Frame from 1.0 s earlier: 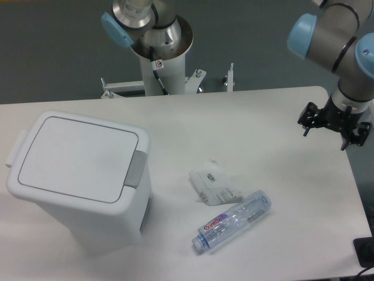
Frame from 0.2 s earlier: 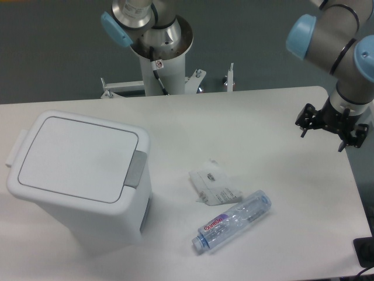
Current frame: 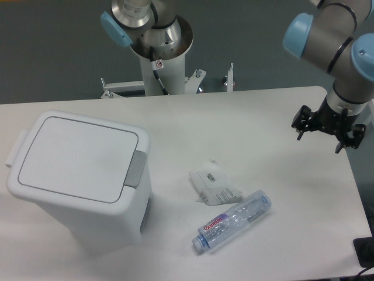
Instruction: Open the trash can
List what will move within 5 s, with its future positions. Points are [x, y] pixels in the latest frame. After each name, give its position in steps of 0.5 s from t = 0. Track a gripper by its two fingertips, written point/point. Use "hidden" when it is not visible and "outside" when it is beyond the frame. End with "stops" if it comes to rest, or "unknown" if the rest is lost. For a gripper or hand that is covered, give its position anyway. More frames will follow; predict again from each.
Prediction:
white trash can lid: [78, 159] [78, 159] [78, 159] [78, 159] [78, 159] [78, 159] [78, 159] [72, 155] [26, 125] stops
gripper: [337, 148]/[302, 136] [321, 160]/[284, 155] [269, 176]/[229, 169] [217, 183]/[175, 170] [198, 185]/[155, 171] [174, 188]/[133, 172] [181, 186]/[139, 172] [181, 186]/[139, 173] [181, 186]/[139, 173] [212, 182]/[168, 171] [331, 172]/[288, 167]

